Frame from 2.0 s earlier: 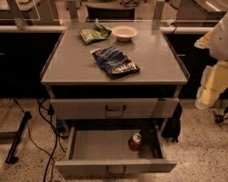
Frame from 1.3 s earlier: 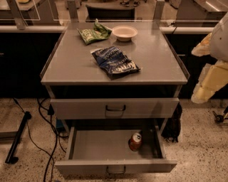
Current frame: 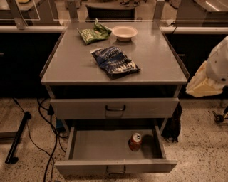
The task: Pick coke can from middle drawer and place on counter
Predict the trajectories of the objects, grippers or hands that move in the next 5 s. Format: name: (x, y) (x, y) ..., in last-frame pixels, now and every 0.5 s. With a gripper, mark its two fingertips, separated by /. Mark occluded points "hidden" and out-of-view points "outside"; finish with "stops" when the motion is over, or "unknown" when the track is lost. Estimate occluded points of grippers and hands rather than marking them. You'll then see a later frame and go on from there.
robot gripper with yellow fingers: (187, 92)/(186, 89) (178, 106)/(177, 103) (175, 111)/(174, 108) (171, 117)/(170, 114) (164, 126)/(164, 123) (159, 134)/(159, 131) (157, 136)/(157, 134) (154, 140)/(154, 137) (150, 143)/(151, 140) (146, 144)/(148, 138) (143, 150)/(149, 131)

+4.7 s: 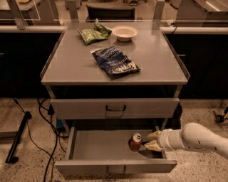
robot gripper with yellow fingers: (145, 146)/(147, 136) (142, 152)/(150, 128) (140, 153)/(149, 126) (137, 150)/(145, 127) (134, 150)/(142, 128) (132, 152)/(140, 131) (130, 151)/(137, 133) (130, 148)/(135, 135) (130, 147)/(134, 135) (130, 147)/(134, 135) (133, 147)/(137, 134)

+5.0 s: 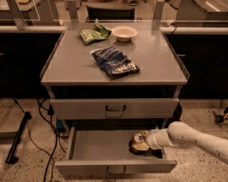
red coke can: (138, 143) (147, 139) (155, 131) (161, 124) (164, 116) (175, 89) (183, 74) (183, 65) (175, 56) (167, 50) (163, 52)
robot gripper with yellow fingers: (133, 147)/(137, 134) (142, 143)/(147, 129) (150, 136)/(154, 120) (156, 129)/(159, 112) (159, 121)/(163, 104) (170, 92)/(176, 74) (177, 77)/(184, 58) (178, 68)/(185, 49) (169, 59)/(177, 40) (162, 52)/(170, 35) (157, 53)/(165, 38)

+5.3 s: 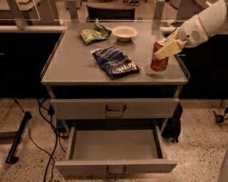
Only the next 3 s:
red coke can: (160, 55) (160, 59) (159, 63) (158, 63) stops
robot gripper with yellow fingers: (155, 55)/(162, 42) (155, 59)/(162, 45) (154, 63)/(161, 49) (153, 63)/(161, 49) (153, 64)/(161, 50) (153, 65)/(161, 50) (152, 68)/(161, 50)

